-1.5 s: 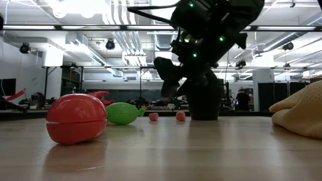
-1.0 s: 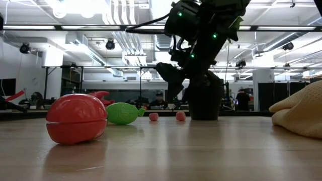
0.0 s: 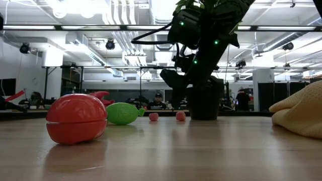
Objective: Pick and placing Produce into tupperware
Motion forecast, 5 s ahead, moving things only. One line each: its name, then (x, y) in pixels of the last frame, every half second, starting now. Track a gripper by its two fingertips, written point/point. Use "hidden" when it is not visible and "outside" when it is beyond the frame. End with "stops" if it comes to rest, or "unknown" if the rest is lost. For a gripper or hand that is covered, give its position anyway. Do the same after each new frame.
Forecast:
small pink toy fruit: (181, 116) (181, 116) (181, 116) (181, 116) (181, 116) (181, 116) (180, 116) (182, 112) (183, 89) (158, 37) hidden
robot's right gripper: (172, 108)/(185, 108) (168, 118)/(182, 117) (169, 120)/(182, 118) (171, 120)/(184, 117) (172, 120)/(185, 117) (174, 119)/(182, 117) (176, 119)/(180, 118) (174, 119)/(177, 118) (183, 96)/(187, 95) (141, 28)/(145, 30) outside

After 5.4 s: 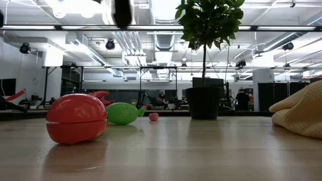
robot's right gripper: outside outside outside outside outside/(25, 13) (158, 24)/(165, 21) (190, 21)/(195, 21) (147, 10)/(148, 13) (156, 66)/(155, 67) (160, 75)/(163, 79) (147, 100)/(161, 99)

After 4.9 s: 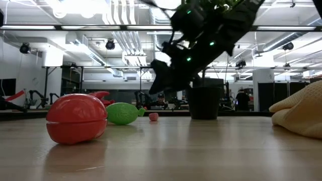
small pink toy fruit: (153, 117) (153, 117) (154, 117) (163, 113) (141, 55) hidden hidden hidden hidden hidden hidden
robot's right gripper: (149, 94)/(162, 94) (142, 118)/(155, 114) (148, 121)/(155, 119) (156, 115)/(158, 114) (140, 54)/(142, 56) (71, 11)/(76, 16) outside outside outside (129, 11)/(131, 16) outside

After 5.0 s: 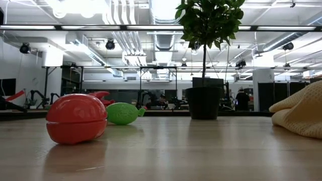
light green toy lime: (123, 114) (123, 114) (123, 114) (123, 114) (123, 114) (123, 114) (123, 114) (123, 114) (123, 114) (122, 111) (120, 106)
robot's left gripper: outside outside outside (123, 12)/(124, 12) (139, 31)/(140, 30) (150, 40)/(153, 41) (141, 72)/(141, 67) (128, 82)/(131, 76) (121, 101)/(122, 101) (117, 117)/(117, 122) (119, 114)/(119, 118)
robot's right gripper: outside (262, 8)/(254, 13) outside outside outside outside outside/(256, 1) outside/(256, 1) (257, 1)/(255, 3) (256, 5)/(254, 6) (256, 5)/(254, 7)

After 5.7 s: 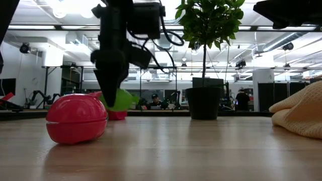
light green toy lime: (117, 100) (77, 69) (37, 37) hidden hidden hidden hidden hidden hidden hidden hidden
robot's left gripper: (115, 102)/(113, 103) (97, 68)/(95, 64) (47, 47)/(43, 37) outside outside outside outside outside outside (51, 38)/(36, 22) (109, 43)/(105, 34)
robot's right gripper: (255, 6)/(253, 7) (255, 3)/(254, 3) outside/(255, 0) (256, 1)/(254, 4) (256, 0)/(254, 3) (256, 0)/(254, 3) (256, 1)/(254, 3) (256, 1)/(254, 3) (256, 0)/(254, 3) outside/(255, 0) outside/(255, 0)

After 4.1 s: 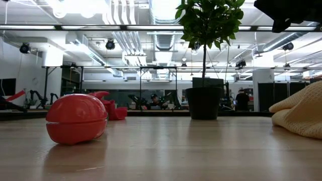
dark green toy vegetable: hidden hidden hidden hidden hidden hidden (93, 118) (94, 117) (94, 113) (91, 104) (80, 83)
robot's left gripper: outside (81, 34)/(74, 21) (112, 44)/(109, 34) (111, 66)/(101, 54) (103, 91)/(91, 85) (94, 117)/(78, 119) (94, 121)/(77, 125) (97, 123)/(80, 128) (97, 122)/(86, 126) (92, 117)/(81, 121) (81, 89)/(68, 91)

